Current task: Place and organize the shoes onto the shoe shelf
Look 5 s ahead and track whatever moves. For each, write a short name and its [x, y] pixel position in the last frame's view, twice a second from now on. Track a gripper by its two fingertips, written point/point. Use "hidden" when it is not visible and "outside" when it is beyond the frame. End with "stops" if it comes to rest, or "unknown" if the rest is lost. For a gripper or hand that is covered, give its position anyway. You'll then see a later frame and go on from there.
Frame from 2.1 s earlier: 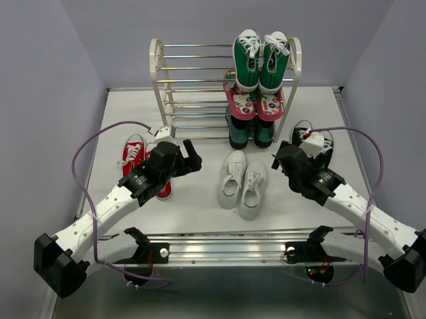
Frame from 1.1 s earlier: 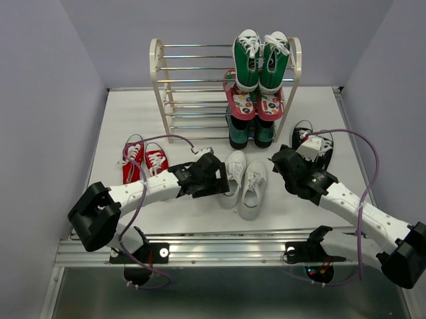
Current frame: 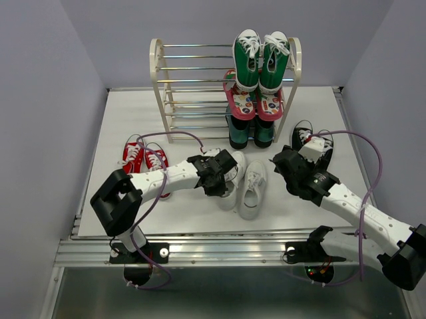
white sneaker: [232, 180] [222, 175] [210, 156] [200, 143] [195, 133] [191, 123] [190, 117] [189, 115] [187, 112] [187, 112] [188, 121]
robot's left gripper: [220, 194]/[221, 194] [209, 191]/[210, 191] [200, 174]/[201, 173] [192, 158]/[193, 158] [187, 153]/[188, 152] [184, 140]/[185, 140] [183, 137]/[184, 136] [181, 132]/[182, 132] [180, 131]/[181, 131] [180, 130]/[181, 129] [177, 131]/[184, 127]

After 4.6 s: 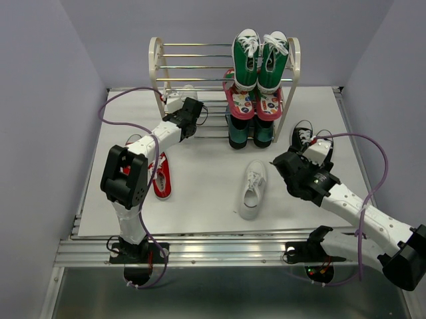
white sneaker: [187, 112] [188, 122] stops
white sneaker: [253, 190] [253, 190] [253, 190] [253, 190] [253, 190] [253, 190] [253, 190] [247, 191] [224, 176] [215, 158] [212, 144]
robot's left gripper: [180, 130]/[182, 129] [177, 131]/[185, 127] [178, 132]/[190, 126] [171, 154]/[191, 145] [165, 164]/[187, 156] [164, 164]/[186, 156] [164, 164]/[186, 156] [163, 164]/[184, 156] stops
robot's right gripper: [292, 162]/[316, 172] [292, 162]/[316, 172] [287, 165]/[312, 174] [257, 186]/[280, 186] [239, 209]/[263, 205] [241, 202]/[265, 204] [244, 203]/[258, 206] [249, 206]/[251, 206] [228, 199]/[230, 198] [222, 174]/[224, 174] [216, 155]/[217, 155]

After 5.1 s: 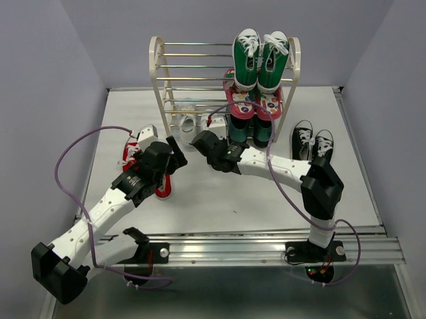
white sneaker: [212, 141] [211, 130] [210, 123] stops
robot's left gripper: [161, 163]/[182, 154] [160, 163]/[182, 154] [160, 162]/[181, 153] [160, 162]/[181, 153] [160, 163]/[181, 154] [160, 163]/[181, 154] [160, 164]/[181, 155] [160, 164]/[181, 155] [160, 164]/[181, 155] [159, 171]/[179, 161] [160, 172]/[180, 161]
robot's right gripper: [215, 153]/[217, 152] [211, 142]/[213, 142] [209, 137]/[211, 137] [209, 134]/[210, 134] [208, 132]/[210, 132] [209, 132]/[211, 132] [207, 130]/[213, 130] [202, 128]/[217, 128] [201, 129]/[219, 128] [209, 149]/[232, 145] [246, 171]/[270, 173]

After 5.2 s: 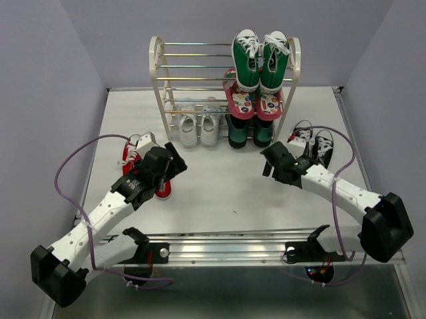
black sneaker: [301, 146] [301, 146] [301, 146] [296, 151] [282, 164] [256, 173] [235, 174] [205, 188] stops
robot's left gripper: [163, 171]/[183, 161] [165, 169]/[185, 159] [165, 169]/[186, 159] [165, 169]/[186, 160] [167, 168]/[187, 159] [167, 168]/[188, 160] [166, 170]/[187, 163] [168, 171]/[189, 164] [172, 175]/[193, 168] [186, 198]/[207, 194] [188, 215]/[208, 214]
robot's right gripper: [270, 172]/[293, 179] [289, 159]/[310, 169] [292, 152]/[310, 159] [301, 158]/[301, 158] [269, 180]/[269, 180] [243, 188]/[244, 188] [230, 189]/[230, 189] [201, 197]/[202, 197] [189, 198]/[210, 195] [243, 165]/[265, 171] [257, 167]/[279, 173]

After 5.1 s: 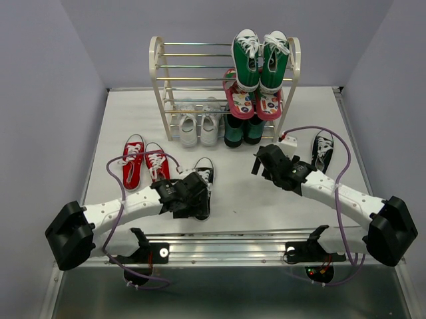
black sneaker: [204, 189] [204, 189] [204, 186] [206, 168] [201, 141] [193, 116] [186, 92] [181, 85] [177, 80] stops
robot's left gripper: [188, 215]/[207, 214] [193, 212]/[207, 212] [200, 212]/[200, 212] [200, 195]/[200, 195] [198, 171]/[198, 171] [194, 144]/[194, 144] [189, 124]/[189, 124] [184, 114]/[184, 114] [178, 109]/[178, 109] stops
robot's right gripper: [257, 167]/[280, 173] [261, 169]/[283, 175] [264, 170]/[287, 177] [269, 165]/[292, 171] [271, 165]/[294, 170] [271, 166]/[294, 171] [271, 166]/[294, 171] [271, 164]/[294, 169] stops

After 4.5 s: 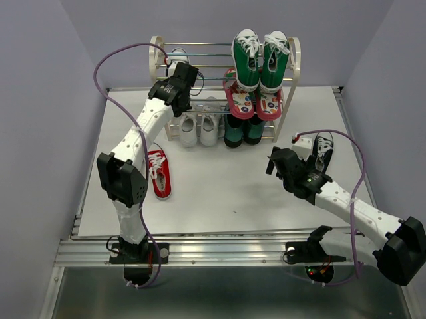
black sneaker: [177, 81] [177, 83] [177, 86] [177, 89] stops
robot's left gripper: [176, 108]/[176, 108] [175, 108]/[177, 108] [170, 108]/[178, 107] [167, 107]/[185, 105] [162, 118]/[185, 113] [159, 120]/[182, 113] [153, 144]/[175, 136] stops
robot's right gripper: [273, 164]/[297, 169] [274, 163]/[297, 169] [274, 163]/[297, 169] [274, 162]/[298, 168] [276, 165]/[299, 172] [277, 165]/[300, 173] [309, 167]/[329, 182] [308, 167]/[327, 180] [318, 172]/[318, 172] [316, 167]/[317, 168] [315, 168]/[316, 168]

